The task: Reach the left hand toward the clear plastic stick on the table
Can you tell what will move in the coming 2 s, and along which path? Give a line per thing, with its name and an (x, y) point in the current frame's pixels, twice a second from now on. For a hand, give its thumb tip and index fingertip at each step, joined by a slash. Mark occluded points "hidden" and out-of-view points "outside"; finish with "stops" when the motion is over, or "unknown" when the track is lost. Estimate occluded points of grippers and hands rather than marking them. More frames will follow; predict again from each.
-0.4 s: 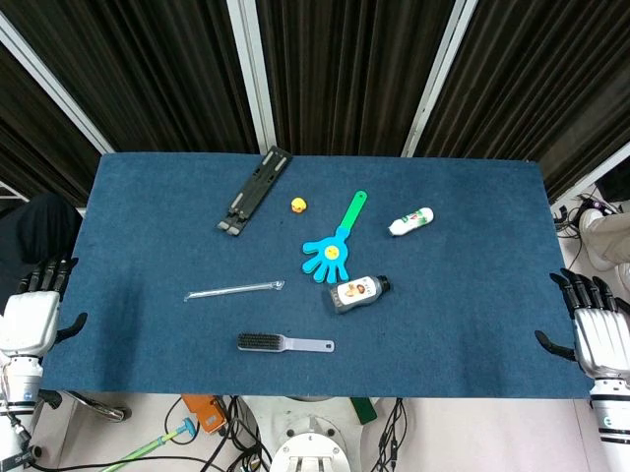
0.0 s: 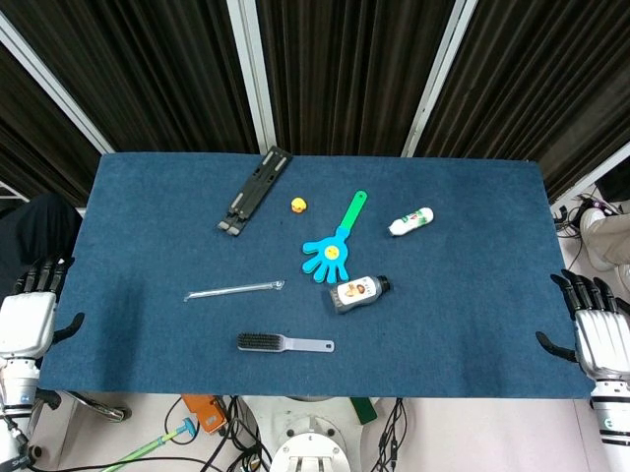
left robot hand: (82, 315)/(72, 259) (110, 322)/(108, 268) (186, 311)/(195, 270) (218, 303)/(224, 274) (220, 301)/(226, 275)

